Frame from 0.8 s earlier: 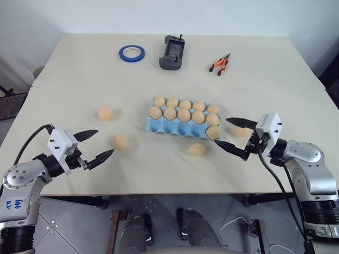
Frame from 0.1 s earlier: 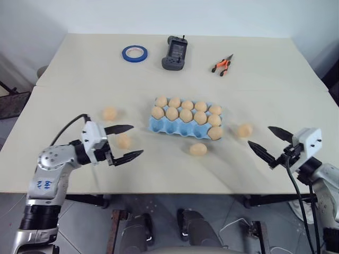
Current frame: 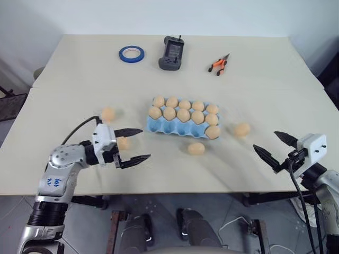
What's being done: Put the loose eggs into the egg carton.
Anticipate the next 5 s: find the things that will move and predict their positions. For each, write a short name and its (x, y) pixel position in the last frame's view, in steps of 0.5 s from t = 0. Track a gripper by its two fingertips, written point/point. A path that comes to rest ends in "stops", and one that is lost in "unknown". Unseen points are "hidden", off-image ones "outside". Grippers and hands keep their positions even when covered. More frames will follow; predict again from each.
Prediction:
brown egg: (242, 130) (243, 130) (239, 130) (211, 128) (201, 130) (201, 132) (203, 133) (202, 133) (201, 132) (199, 133) (198, 132)
brown egg: (196, 149) (197, 149) (198, 150) (198, 150) (199, 150) (200, 150) (201, 151) (198, 152) (189, 141) (184, 131) (182, 130)
brown egg: (108, 114) (111, 115) (112, 115) (112, 115) (113, 114) (115, 114) (116, 113) (115, 114) (114, 114) (111, 115) (109, 115)
left gripper: (143, 131)/(151, 155) (148, 133)/(156, 157) (151, 132)/(158, 157) (150, 128)/(159, 153) (150, 126)/(159, 151) (151, 128)/(158, 153) (146, 133)/(152, 157) (144, 136)/(150, 160) (143, 136)/(151, 161) (135, 135)/(145, 158) (97, 141)/(114, 158)
right gripper: (274, 132)/(253, 144) (254, 126)/(238, 136) (235, 122)/(224, 130) (207, 117)/(197, 129) (218, 118)/(205, 135) (249, 138)/(235, 157) (227, 145)/(216, 165) (200, 144)/(192, 161) (191, 135)/(182, 145) (187, 120)/(178, 138) (209, 131)/(203, 155)

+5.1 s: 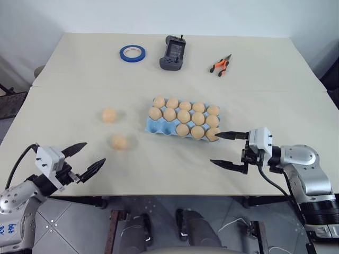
brown egg: (120, 142) (120, 142) (124, 137) (152, 123) (169, 126) (173, 127) stops
brown egg: (109, 115) (110, 115) (110, 115) (114, 113) (115, 114) (116, 113) (117, 113) (115, 113) (119, 108) (149, 115) (158, 123)
left gripper: (87, 143)/(106, 158) (101, 136)/(119, 150) (120, 130)/(134, 141) (149, 117)/(160, 129) (166, 110)/(177, 128) (115, 118)/(133, 132) (94, 113)/(114, 122) (101, 105)/(121, 110) (115, 100)/(128, 105) (151, 107)/(159, 116) (133, 111)/(145, 127)
right gripper: (214, 135)/(210, 160) (210, 139)/(203, 165) (202, 137)/(193, 162) (206, 133)/(196, 156) (208, 129)/(196, 152) (206, 129)/(193, 151) (203, 128)/(191, 150) (201, 126)/(190, 149) (202, 126)/(190, 149) (203, 126)/(190, 148) (206, 129)/(194, 151)

